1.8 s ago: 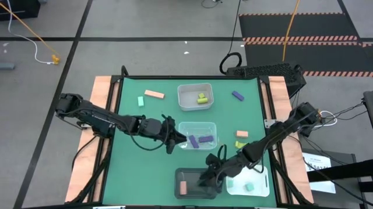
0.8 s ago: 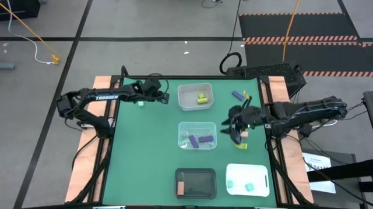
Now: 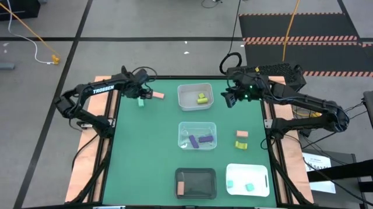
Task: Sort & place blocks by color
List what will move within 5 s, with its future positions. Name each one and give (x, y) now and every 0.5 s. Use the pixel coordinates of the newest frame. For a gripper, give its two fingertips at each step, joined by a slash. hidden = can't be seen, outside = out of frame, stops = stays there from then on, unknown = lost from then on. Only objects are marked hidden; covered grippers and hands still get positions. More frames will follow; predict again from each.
mint rectangular block: (140, 101) (141, 102) (141, 102) (141, 102) hidden hidden (175, 83) (185, 94) (194, 100) (208, 113) (223, 126)
robot's left gripper: (137, 96)/(143, 96) (137, 97)/(145, 96) (135, 102)/(142, 100) (138, 101)/(145, 99) (143, 103)/(145, 103) (150, 94)/(151, 94) (178, 84)/(179, 84) (186, 96)/(186, 97) (193, 98)/(194, 98) (193, 98)/(194, 99) (193, 101)/(196, 103)
robot's right gripper: (221, 94)/(226, 90) (223, 90)/(228, 86) (224, 88)/(229, 85) (223, 86)/(228, 82) (223, 86)/(227, 82) (222, 79)/(227, 77) (207, 83)/(209, 81) (196, 86)/(197, 85) (190, 95)/(191, 93) (190, 95)/(190, 95) (203, 102)/(203, 102)

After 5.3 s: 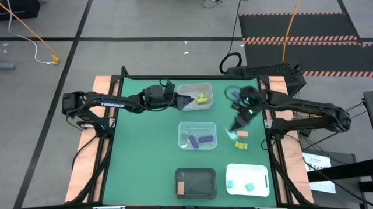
mint rectangular block: (231, 134) (254, 163) (249, 178) (235, 172) stops
long pink block: hidden hidden hidden hidden (154, 94) hidden hidden hidden (158, 89) (169, 77) (175, 73)
robot's left gripper: (191, 97)/(194, 99) (185, 98)/(190, 99) (183, 96)/(187, 98) (180, 91)/(185, 93) (162, 89)/(165, 96) (159, 87)/(159, 95) (159, 92)/(158, 99) (156, 97)/(157, 102) (158, 90)/(161, 93) (173, 73)/(175, 75) (174, 69)/(176, 69)
robot's right gripper: (229, 131)/(229, 131) (250, 164)/(250, 163) (248, 178)/(248, 176) (246, 177)/(245, 172) (235, 152)/(234, 148) (231, 138)/(231, 134) (229, 131)/(230, 127) (227, 127)/(228, 122) (224, 113)/(226, 108) (218, 90)/(221, 87) (204, 86)/(207, 80)

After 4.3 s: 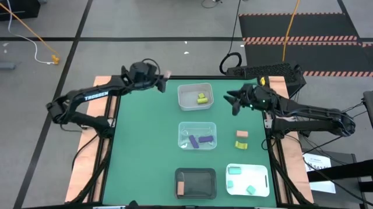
long pink block: (165, 78) (174, 76) (177, 69) (182, 68) (186, 71) (194, 75) (201, 80) (205, 112) (205, 147) (201, 172) (196, 179)
robot's left gripper: (165, 77)/(168, 79) (173, 70)/(176, 71) (176, 64)/(177, 64) (180, 63)/(181, 63) (183, 68)/(184, 68) (184, 69)/(185, 70) (184, 73)/(188, 75) (181, 88)/(186, 90) (182, 98)/(188, 99) (183, 109)/(189, 110) (184, 117)/(189, 118)
robot's right gripper: (223, 97)/(226, 93) (208, 84)/(211, 80) (199, 83)/(203, 75) (185, 81)/(190, 72) (185, 74)/(190, 67) (187, 74)/(188, 72) (202, 82)/(202, 80) (208, 112)/(209, 111) (206, 146)/(206, 145) (205, 174)/(205, 173) (198, 181)/(197, 179)

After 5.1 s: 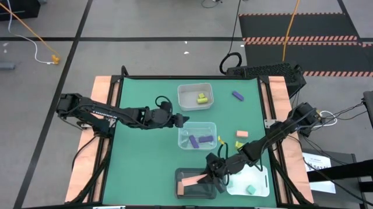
purple block: (238, 96) (238, 96) (238, 96) (238, 96) (238, 96) (238, 96) hidden hidden hidden (227, 80) (211, 98)
robot's left gripper: (184, 117)/(189, 118) (185, 117)/(189, 118) (185, 120)/(190, 121) (184, 112)/(189, 113) (183, 97)/(188, 97) (179, 85)/(184, 85) (177, 79)/(182, 79) (175, 76)/(180, 76) (175, 75)/(180, 75) (178, 80)/(184, 80) (183, 80)/(187, 80)
robot's right gripper: (197, 181)/(197, 180) (195, 180)/(195, 175) (202, 158)/(201, 152) (226, 120)/(230, 116) (232, 104)/(238, 102) (232, 99)/(239, 97) (233, 97)/(240, 95) (235, 98)/(240, 96) (236, 96)/(238, 95) (226, 84)/(228, 83) (210, 100)/(211, 99)

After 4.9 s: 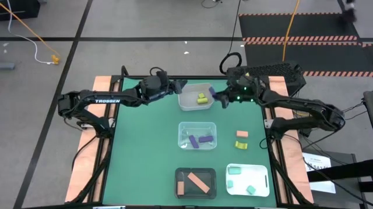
purple block: (213, 93) (202, 116) (196, 135) (197, 139) stops
short pink block: (242, 134) (242, 134) (242, 134) (242, 134) hidden hidden hidden (230, 127) (217, 117) (209, 111) (199, 111)
robot's left gripper: (183, 80)/(187, 80) (183, 81)/(187, 80) (186, 89)/(190, 89) (189, 97)/(193, 97) (188, 98)/(192, 98) (188, 97)/(192, 97) (188, 97)/(192, 97) (188, 98)/(192, 98) (190, 103)/(194, 107) (194, 105)/(196, 113) (196, 110)/(199, 119)
robot's right gripper: (213, 95)/(214, 94) (201, 118)/(202, 116) (197, 137)/(197, 135) (197, 140)/(197, 133) (225, 134)/(227, 126) (241, 136)/(244, 128) (241, 136)/(243, 129) (232, 132)/(234, 129) (213, 121)/(214, 118) (207, 111)/(206, 108) (196, 112)/(197, 109)

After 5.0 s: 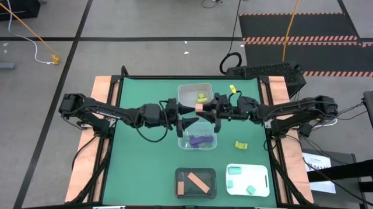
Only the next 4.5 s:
short pink block: (199, 111) (190, 114) (191, 116) (190, 124) (190, 148) (191, 174) (185, 182) (183, 184) (190, 188) (194, 190)
robot's left gripper: (196, 110)/(199, 119) (197, 113)/(199, 123) (197, 116)/(198, 120) (197, 125)/(198, 128) (196, 155)/(196, 157) (193, 186)/(195, 189) (183, 189)/(183, 193) (187, 183)/(185, 193) (195, 163)/(194, 178) (191, 133)/(193, 146)
robot's right gripper: (196, 112)/(197, 109) (188, 117)/(187, 113) (189, 120)/(189, 114) (205, 121)/(206, 112) (221, 134)/(224, 128) (226, 141)/(229, 134) (233, 146)/(236, 139) (237, 149)/(239, 141) (239, 146)/(240, 138) (238, 151)/(238, 144)

